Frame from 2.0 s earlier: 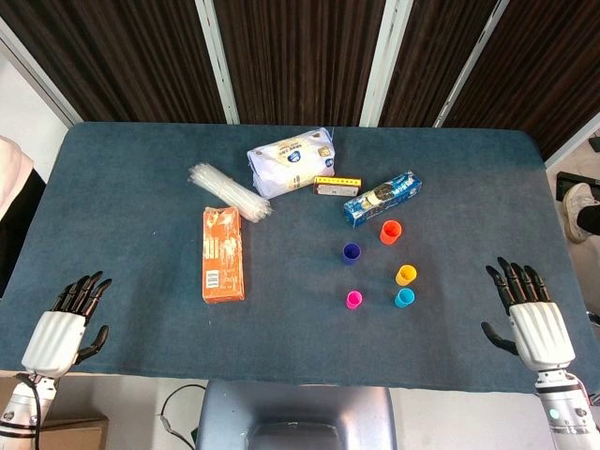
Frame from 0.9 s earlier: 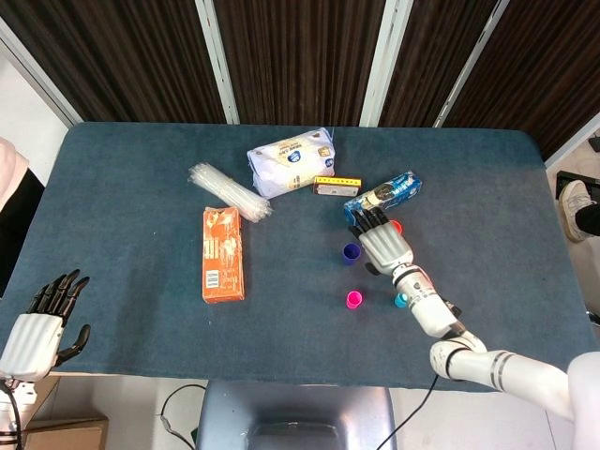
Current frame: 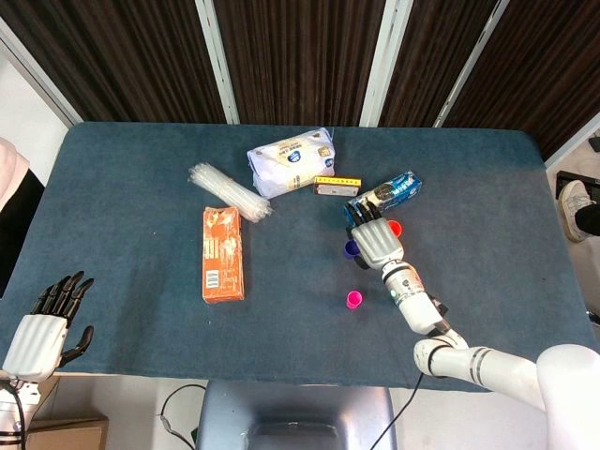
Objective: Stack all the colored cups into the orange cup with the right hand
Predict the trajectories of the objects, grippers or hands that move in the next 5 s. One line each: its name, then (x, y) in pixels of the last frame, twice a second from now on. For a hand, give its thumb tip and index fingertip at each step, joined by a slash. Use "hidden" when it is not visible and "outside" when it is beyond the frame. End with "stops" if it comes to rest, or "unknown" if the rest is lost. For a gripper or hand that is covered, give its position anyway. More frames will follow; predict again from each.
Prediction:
purple cup: (352, 249) (395, 218) (392, 226) (391, 230) (391, 231) (391, 231) (391, 231) (391, 231) (391, 231) (391, 231) hidden
yellow cup: hidden (406, 275) (406, 275) (406, 275) (406, 275) (406, 275) (404, 275) (400, 221) (398, 223) (396, 226) (392, 230)
left robot hand: (90, 327)/(93, 279) (96, 328)/(99, 280) (92, 327)/(95, 279) (95, 328)/(98, 280) (98, 328)/(102, 281) stops
right robot hand: (356, 259)/(350, 235) (397, 230)/(397, 205) (398, 237)/(395, 211) (413, 267)/(399, 225) (422, 284)/(402, 245) (413, 285)/(397, 259) (410, 285)/(397, 262) (405, 233)/(402, 208) (402, 235)/(400, 211) (401, 244)/(394, 214) (400, 276)/(380, 232)

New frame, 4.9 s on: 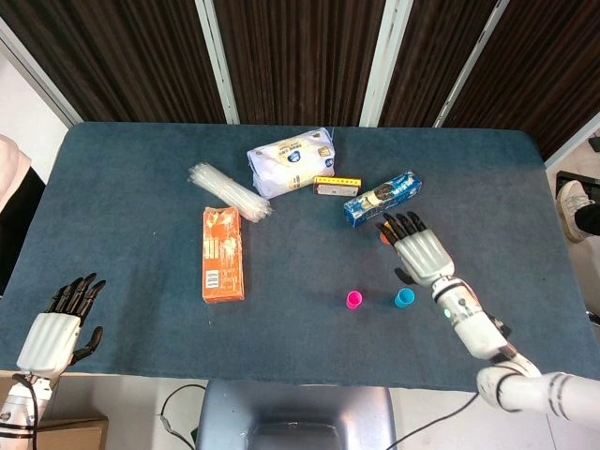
light blue cup: (404, 298) (404, 298) (404, 298) (405, 295) (403, 266) (403, 219) (399, 221) (393, 227) stops
right robot hand: (397, 270)/(378, 225) (413, 301)/(390, 261) (410, 309)/(393, 279) (405, 305)/(394, 282) (401, 276)/(395, 254) (400, 229)/(399, 208) (397, 231)/(395, 209) (390, 236)/(381, 197) (367, 301)/(344, 260) (363, 312)/(345, 283) (358, 309)/(346, 286)

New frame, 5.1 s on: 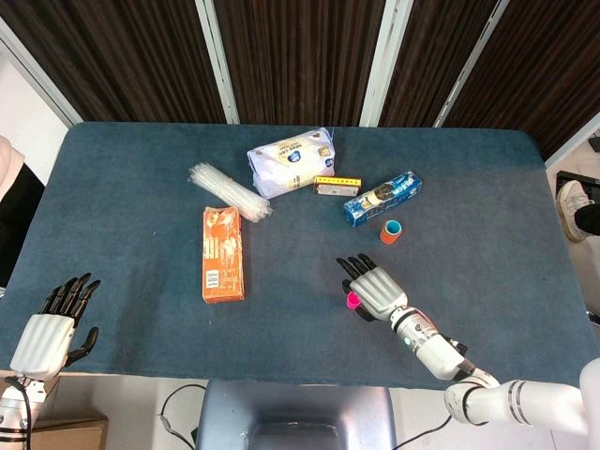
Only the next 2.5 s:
pink cup: (353, 300) (353, 290) (376, 218) (390, 219) (395, 225) (392, 228)
right robot hand: (357, 308)/(346, 287) (356, 299)/(348, 278) (376, 229)/(375, 206) (390, 229)/(389, 206) (395, 233)/(393, 212) (414, 248)/(409, 202)

